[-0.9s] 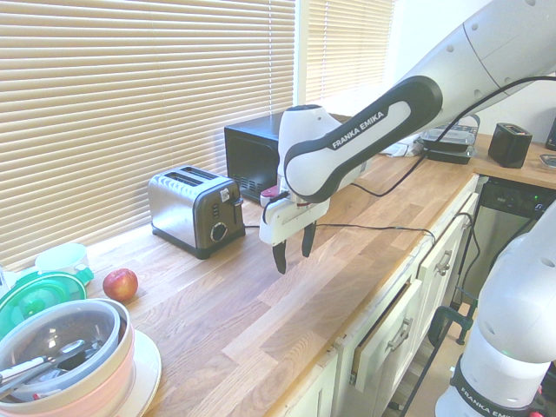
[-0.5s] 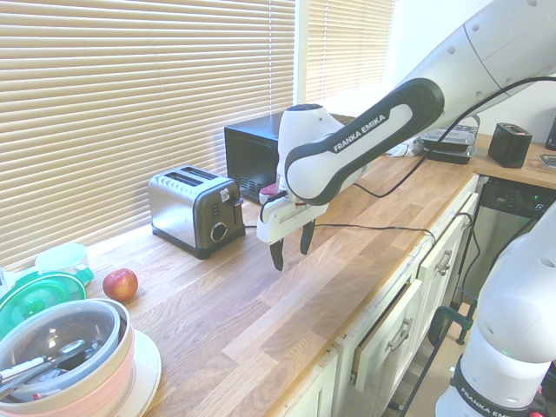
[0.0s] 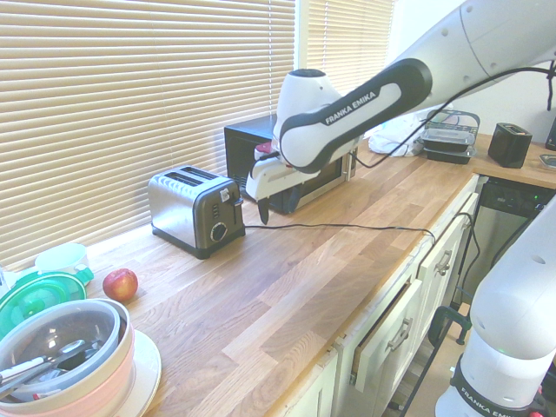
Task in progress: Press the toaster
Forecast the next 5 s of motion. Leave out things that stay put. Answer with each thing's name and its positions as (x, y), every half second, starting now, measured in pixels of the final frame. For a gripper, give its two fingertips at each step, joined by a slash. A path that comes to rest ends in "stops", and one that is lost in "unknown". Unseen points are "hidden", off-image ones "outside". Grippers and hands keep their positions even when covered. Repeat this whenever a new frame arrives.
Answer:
robot gripper: (265, 224)/(291, 212) (225, 217)/(253, 205) (237, 200)/(263, 189) (235, 200)/(260, 189) (237, 198)/(252, 192) (240, 196)/(246, 194) (243, 199)/(246, 198) (243, 203)/(246, 202) (240, 197)/(242, 196) (238, 198)/(240, 197) (237, 206)/(240, 205)

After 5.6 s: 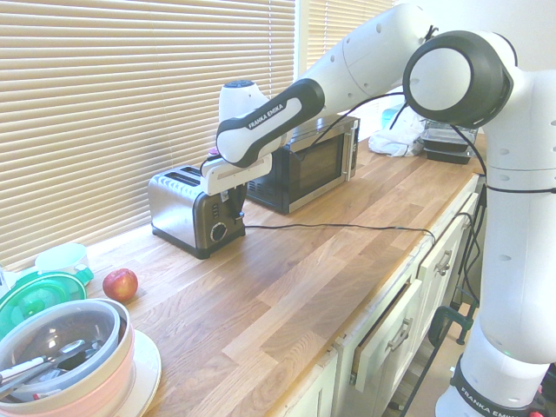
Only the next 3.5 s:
robot gripper: (236, 216)/(239, 215) (235, 218)/(238, 217) (235, 220)/(237, 219) (235, 219)/(237, 218) (235, 218)/(237, 217) (272, 183)/(275, 183) (296, 215)/(299, 214) (294, 230)/(296, 229)

